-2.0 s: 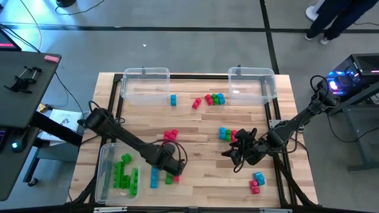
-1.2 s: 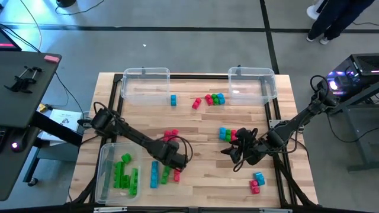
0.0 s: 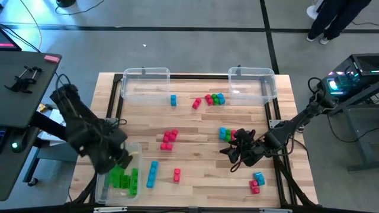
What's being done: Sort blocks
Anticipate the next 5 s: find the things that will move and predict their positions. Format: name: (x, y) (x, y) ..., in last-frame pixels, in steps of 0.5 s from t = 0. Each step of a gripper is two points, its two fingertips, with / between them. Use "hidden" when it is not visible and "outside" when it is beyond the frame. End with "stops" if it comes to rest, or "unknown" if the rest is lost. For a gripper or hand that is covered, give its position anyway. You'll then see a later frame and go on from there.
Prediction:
long green block: (118, 170) (123, 176) (127, 174) stops
long blue block: (152, 175) (152, 175) (152, 175) (152, 175) (154, 176) (156, 178) (158, 179) stops
robot's left gripper: (124, 155)/(128, 157) (124, 155)/(132, 160) (157, 155)/(162, 162) (154, 158)/(154, 159) (148, 160)/(148, 160) (148, 167)/(148, 167) (155, 172)/(155, 172) (160, 164)/(160, 164) (162, 173)/(163, 176) (163, 168)/(168, 179) (161, 171)/(166, 182)
robot's right gripper: (224, 148)/(228, 143) (220, 150)/(224, 146) (218, 153)/(221, 149) (218, 153)/(222, 148) (219, 152)/(222, 147) stops

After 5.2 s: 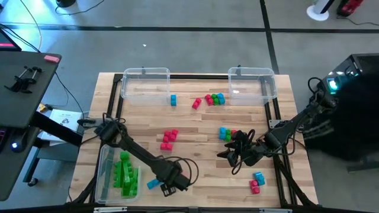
long blue block: (159, 180) (162, 167) (176, 152) (194, 136) (212, 121) (224, 110) (236, 100) (243, 88) (247, 80) (245, 91) (245, 93)
robot's left gripper: (160, 172)/(164, 183) (166, 165)/(167, 169) (195, 122)/(196, 125) (202, 115)/(203, 119) (212, 117)/(213, 121) (211, 112)/(211, 120) (188, 95)/(191, 102) (191, 85)/(193, 90) (189, 82)/(190, 86) (190, 82)/(190, 86) (192, 75)/(193, 79)
robot's right gripper: (221, 151)/(224, 146) (220, 152)/(223, 147) (209, 141)/(210, 135) (206, 132)/(207, 125) (204, 131)/(205, 123) (208, 126)/(209, 123) (232, 107)/(233, 105) (243, 88)/(245, 88) (244, 85)/(248, 86) (243, 90)/(248, 89) (247, 138)/(253, 135)

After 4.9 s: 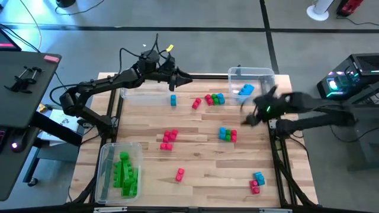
small blue block: (259, 179) (259, 179) (259, 179) hidden hidden (240, 108) (238, 101) (236, 94) (235, 90) stops
robot's left gripper: (192, 77)/(192, 80) (192, 75)/(193, 78) (192, 75)/(193, 78) (192, 75)/(193, 78) (192, 69)/(191, 72) (185, 59)/(184, 64) (184, 62)/(182, 67) (175, 60)/(172, 65) (174, 60)/(171, 65) stops
robot's right gripper: (245, 125)/(251, 123) (258, 169)/(266, 167) (258, 176)/(266, 175) (256, 178)/(263, 177) (258, 171)/(259, 171) (243, 105)/(243, 105) (245, 84)/(248, 84) (238, 65)/(246, 65) (220, 80)/(220, 80) (220, 89)/(220, 89) (220, 88)/(220, 88)

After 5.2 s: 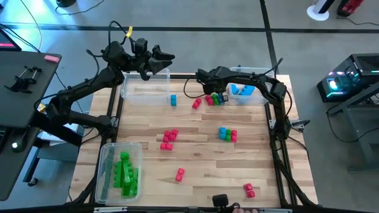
long blue block: (246, 93) (246, 93) (246, 93) (246, 93) (246, 93) (246, 91) (246, 88) (244, 86) (238, 88) (237, 92) (237, 92)
small blue block: (221, 99) (221, 102) (220, 105) (220, 107) hidden hidden hidden hidden hidden hidden hidden
clear plastic bin: (252, 85) (252, 85) (252, 85) (252, 85) (252, 85) (251, 84) (250, 82) (248, 80) (245, 81) (246, 84) (246, 84)
robot's right gripper: (220, 89)/(220, 89) (216, 101)/(216, 101) (217, 108)/(217, 108) (225, 105)/(225, 105) (228, 110)/(229, 110) (220, 107)/(228, 107) (222, 107)/(228, 107) (219, 110)/(224, 110) (218, 109)/(223, 108) (222, 117)/(227, 116) (219, 112)/(224, 113)

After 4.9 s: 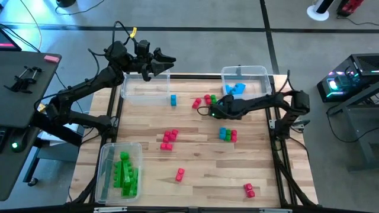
small blue block: hidden hidden hidden (233, 91) (238, 79) (235, 85) stops
small blue block: (223, 133) (223, 133) (223, 133) (223, 133) (223, 133) (223, 133) (223, 133) (223, 133) (223, 133) (216, 137) (209, 140)
robot's left gripper: (176, 60)/(173, 64) (176, 60)/(173, 64) (174, 57)/(171, 61) (174, 56)/(172, 61) (179, 63)/(177, 67) (183, 66)/(183, 70) (197, 103)/(197, 108) (219, 128)/(219, 128) (230, 130)/(230, 130) (226, 131)/(226, 131) (204, 132)/(204, 132)
robot's right gripper: (219, 112)/(223, 113) (220, 110)/(224, 111) (223, 120)/(224, 120) (242, 91)/(242, 91) (242, 80)/(245, 80) (234, 75)/(241, 74) (224, 87)/(227, 84) (223, 87)/(223, 87) stops

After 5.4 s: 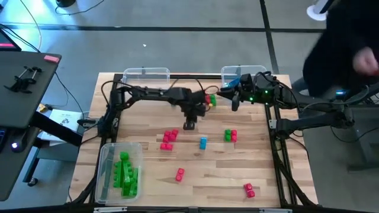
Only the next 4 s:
robot's left gripper: (196, 122)/(196, 122) (194, 120)/(194, 120) (190, 126)/(190, 126) (204, 128)/(204, 128) (208, 135)/(208, 135) (207, 135)/(207, 135) (206, 138)/(206, 138) (207, 138)/(207, 138) (195, 140)/(195, 140)
robot's right gripper: (220, 90)/(220, 90) (222, 90)/(222, 90) (216, 136)/(216, 136) (207, 151)/(207, 151) (205, 150)/(205, 150) (205, 149)/(205, 149) (206, 151)/(206, 151) (205, 148)/(205, 148) (207, 144)/(207, 144)

